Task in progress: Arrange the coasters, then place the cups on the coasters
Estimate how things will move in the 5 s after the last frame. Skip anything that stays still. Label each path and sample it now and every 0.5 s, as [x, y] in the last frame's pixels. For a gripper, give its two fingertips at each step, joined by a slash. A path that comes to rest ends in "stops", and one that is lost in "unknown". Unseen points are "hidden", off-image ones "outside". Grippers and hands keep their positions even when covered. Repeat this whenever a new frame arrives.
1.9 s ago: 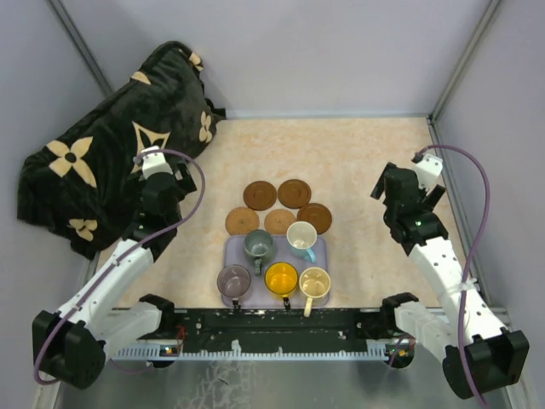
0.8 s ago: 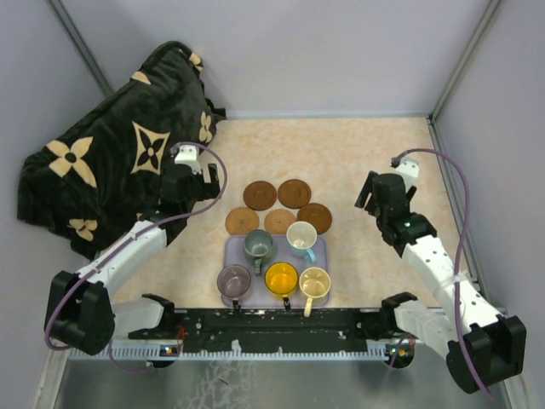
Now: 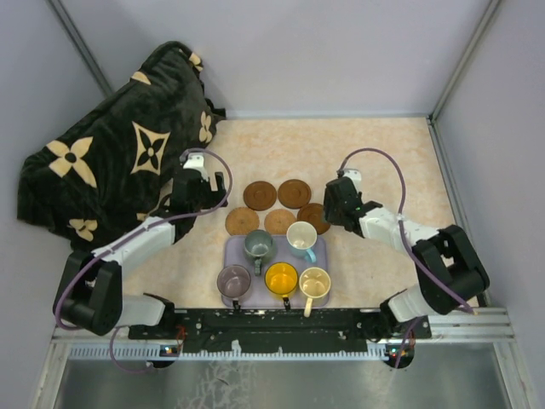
dark brown wooden coaster: [314, 218] [313, 219] [316, 214] [344, 203] [356, 196] stops
robot's right gripper: [326, 215]/[342, 216] [315, 216]/[333, 217] [324, 212]/[334, 213] [353, 205]/[362, 208] [365, 197]/[374, 201] [364, 195]/[383, 203] [331, 174]/[354, 178] [297, 184]/[318, 184] [290, 187]/[308, 186] [295, 190]/[309, 189] [306, 193]/[317, 193]

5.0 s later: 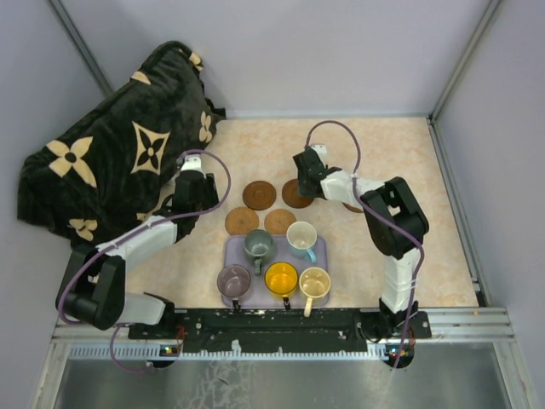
dark brown wooden coaster: [298, 193] [309, 193] [320, 193] [329, 193] stops
robot's left gripper: [197, 195]/[215, 193] [197, 195]/[215, 193] [198, 195]/[216, 193] [198, 195]/[216, 193] [197, 196]/[216, 193] [197, 196]/[215, 193] [197, 196]/[215, 193] [209, 191]/[225, 189] [218, 206]/[236, 207] [220, 216]/[236, 218] [217, 212]/[229, 211]
robot's right gripper: [305, 193]/[316, 192] [318, 195]/[329, 196] [330, 195]/[340, 197] [339, 193]/[349, 195] [338, 194]/[347, 196] [334, 196]/[344, 197] [338, 185]/[353, 186] [345, 188]/[369, 193] [343, 183]/[371, 190] [310, 178]/[335, 179] [295, 188]/[305, 187]

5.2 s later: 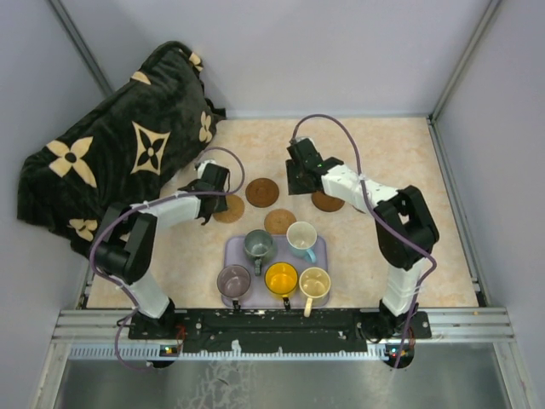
light tan woven coaster: [228, 208] [219, 204] [218, 202] [218, 202] [218, 202] [219, 199] [221, 195] [221, 195] [221, 195] [220, 195] [215, 193]
light tan woven coaster: [280, 222] [280, 222] [280, 222] [281, 221] [284, 216] [291, 199] [291, 190] [291, 190] [289, 190] stops
robot's left gripper: [209, 208]/[219, 206] [199, 203]/[210, 200] [199, 204]/[210, 200] [199, 204]/[210, 201] [198, 204]/[210, 200] [199, 201]/[212, 198] [201, 197]/[213, 193] [201, 197]/[213, 194] [201, 197]/[213, 194] [201, 197]/[213, 194] [195, 197]/[207, 192]
robot's right gripper: [291, 191]/[299, 190] [281, 203]/[289, 202] [276, 215]/[280, 214] [278, 216]/[282, 216] [285, 208]/[288, 207] [292, 190]/[295, 190] [292, 183]/[294, 183] [290, 184]/[292, 184] [285, 185]/[288, 184] stops

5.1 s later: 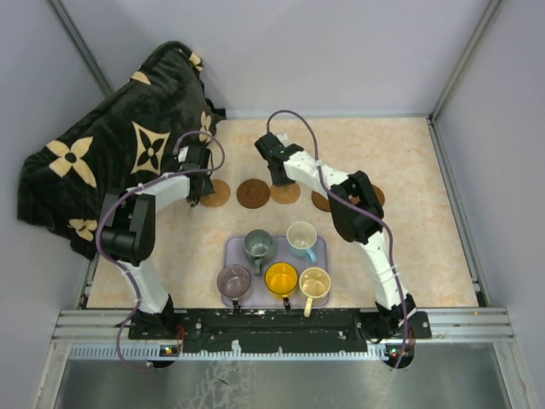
robot's left gripper: [194, 197]/[206, 192] [191, 196]/[207, 190] [199, 178]/[216, 174] [217, 177]/[233, 177] [231, 190]/[247, 192] [229, 190]/[245, 190] [228, 190]/[244, 191] [227, 191]/[244, 191] [228, 192]/[244, 192] stops
robot's right gripper: [283, 185]/[287, 184] [287, 180]/[290, 180] [310, 179]/[314, 178] [333, 189]/[342, 189] [334, 212]/[342, 213] [329, 220]/[337, 220] [324, 213]/[332, 214] [322, 209]/[330, 210] [324, 210]/[332, 211] [345, 227]/[353, 229] [368, 233]/[377, 235]

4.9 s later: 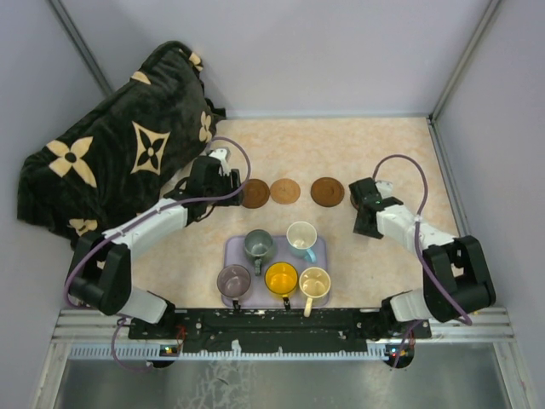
robot's left gripper: [229, 195]/[245, 196] [228, 197]/[244, 197] [227, 196]/[243, 197] [226, 196]/[242, 197] [231, 196]/[247, 196] [244, 189]/[253, 190] [252, 189]/[255, 189] [253, 192]/[255, 192] [251, 193]/[253, 193] [247, 192]/[250, 192] [246, 192]/[250, 192]
robot's right gripper: [364, 232]/[373, 234] [371, 229]/[379, 232] [370, 215]/[378, 218] [370, 213]/[378, 215] [373, 226]/[381, 229] [377, 208]/[385, 211] stops

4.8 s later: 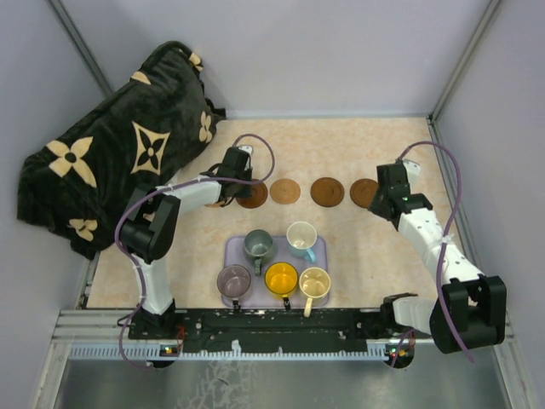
robot's left gripper: [246, 192]/[249, 192] [247, 184]/[252, 184] [232, 163]/[241, 164] [191, 178]/[217, 177] [176, 199]/[207, 196] [176, 202]/[206, 198] stops
robot's right gripper: [376, 207]/[384, 210] [375, 205]/[383, 208] [370, 190]/[400, 202] [379, 189]/[409, 202] [377, 197]/[409, 208] [351, 215]/[383, 221] [308, 241]/[341, 237] [301, 255]/[332, 250] [300, 259]/[323, 253] [300, 257]/[319, 252] [298, 256]/[316, 252]

